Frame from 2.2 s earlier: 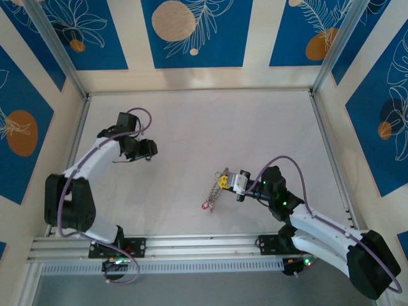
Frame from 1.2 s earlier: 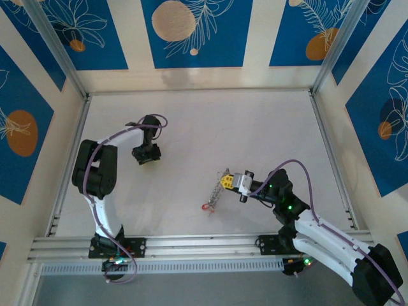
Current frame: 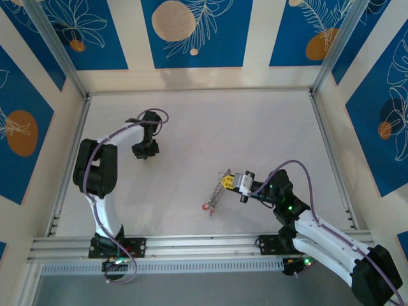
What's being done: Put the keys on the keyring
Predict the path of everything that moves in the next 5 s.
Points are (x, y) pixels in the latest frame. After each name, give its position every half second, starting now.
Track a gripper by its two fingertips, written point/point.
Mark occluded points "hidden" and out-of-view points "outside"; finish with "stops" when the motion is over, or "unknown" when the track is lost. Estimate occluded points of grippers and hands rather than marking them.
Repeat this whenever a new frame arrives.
metal keyring holder with rings: (219, 188) (219, 188) (219, 187) (220, 186) (220, 183) (218, 178) (214, 181) (211, 184) stops
key with red tag: (208, 208) (208, 208) (208, 208) (208, 207) (210, 202) (212, 194) (210, 199) (208, 203) (205, 202) stops
key with yellow tag: hidden hidden hidden hidden hidden (194, 162) (197, 168) (201, 174) stops
robot's left gripper: (144, 156)/(148, 156) (145, 157)/(149, 156) (146, 160)/(147, 160) (147, 160)/(147, 160) (171, 149)/(171, 149) (193, 162)/(193, 162) (201, 178)/(201, 178) stops
robot's right gripper: (222, 180)/(223, 179) (222, 180)/(222, 179) (223, 179)/(223, 179) (223, 179)/(223, 179) (225, 175)/(225, 175) (223, 168)/(223, 168) (217, 174)/(217, 174) (212, 176)/(212, 175) (212, 173)/(212, 173) (211, 176)/(211, 176) (210, 176)/(210, 176)

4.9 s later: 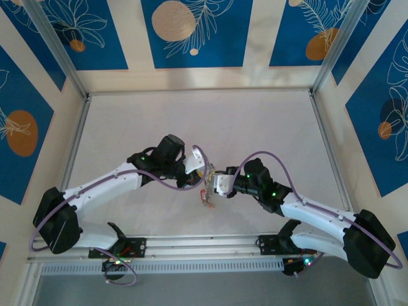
key with yellow tag: (203, 174) (203, 175) (203, 176) (203, 177) (202, 179) (200, 182) (199, 182) hidden hidden hidden hidden
robot's left gripper: (203, 178)/(203, 178) (203, 179)/(203, 179) (202, 177)/(202, 177) (203, 177)/(203, 177) (203, 173)/(205, 180) (199, 170)/(201, 181) (195, 169)/(196, 180) (199, 168)/(200, 176) (202, 174)/(202, 180) (203, 175)/(203, 181) (205, 174)/(205, 177)

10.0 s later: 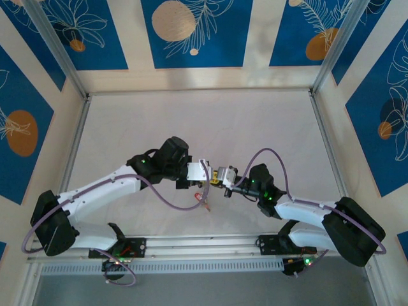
robot's left gripper: (204, 174)/(204, 179) (204, 175)/(204, 176) (204, 177)/(204, 177) (204, 173)/(204, 173) (201, 166)/(201, 166) (201, 166)/(201, 166) (203, 170)/(203, 170) stops
robot's right gripper: (206, 176)/(207, 175) (206, 176)/(207, 176) (206, 177)/(206, 176) (207, 175)/(208, 173) (212, 178)/(215, 169) (210, 177)/(215, 168) (206, 171)/(209, 166) (206, 172)/(209, 165) (208, 169)/(208, 169) (211, 167)/(211, 167) (215, 167)/(216, 165)

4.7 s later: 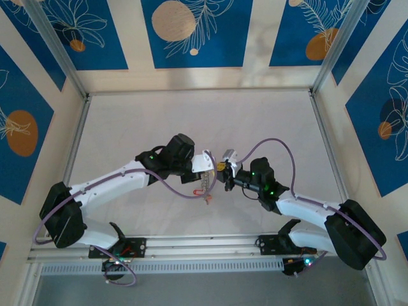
metal keyring holder with rings: (205, 177) (206, 179) (207, 182) (206, 183) (206, 184) (207, 184) (207, 184) (206, 187) (205, 190) stops
key with red tag: (201, 194) (201, 195) (201, 196) (201, 197) (201, 199) (201, 199) (201, 200) (201, 203) stops
key with yellow tag: (215, 169) (216, 171) (213, 176) (213, 178) (212, 180) (214, 180) (214, 180) (214, 182) (214, 185) (215, 187) (213, 189)
robot's left gripper: (203, 168)/(203, 168) (204, 169)/(204, 169) (205, 173)/(205, 173) (205, 175)/(205, 175) (205, 175)/(205, 175) (205, 174)/(205, 175) (205, 173)/(206, 179) (206, 178)/(206, 178) (206, 182)/(206, 182) stops
robot's right gripper: (212, 167)/(213, 167) (216, 168)/(219, 163) (211, 175)/(213, 169) (209, 179)/(209, 174) (209, 176)/(209, 176) (210, 176)/(210, 175) (210, 177)/(210, 176) (210, 178)/(211, 175) (211, 182)/(211, 177) (213, 184)/(214, 178) (210, 185)/(210, 184)

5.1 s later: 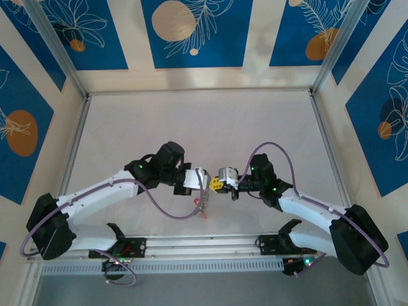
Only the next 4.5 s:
metal keyring holder with rings: (204, 192) (202, 191) (207, 189) (208, 188) (210, 187) (212, 189) (212, 189) (212, 188) (210, 187) (208, 189)
key with yellow tag: (212, 188) (211, 188) (212, 186) (214, 183) (215, 180) (215, 181) (216, 181) (216, 182) (219, 180) (219, 183)
robot's left gripper: (204, 184)/(204, 184) (205, 182)/(205, 182) (207, 180)/(207, 180) (206, 179)/(206, 179) (204, 179)/(204, 179) (206, 178)/(205, 183) (210, 179)/(210, 186) (211, 180)/(211, 180) (209, 177)/(209, 177) (206, 180)/(206, 180)
robot's right gripper: (209, 185)/(209, 185) (207, 185)/(207, 181) (208, 183)/(208, 179) (210, 179)/(210, 179) (213, 176)/(213, 176) (213, 177)/(213, 176) (213, 177)/(213, 176) (213, 177)/(213, 176) (217, 176)/(217, 176) (217, 179)/(218, 173)

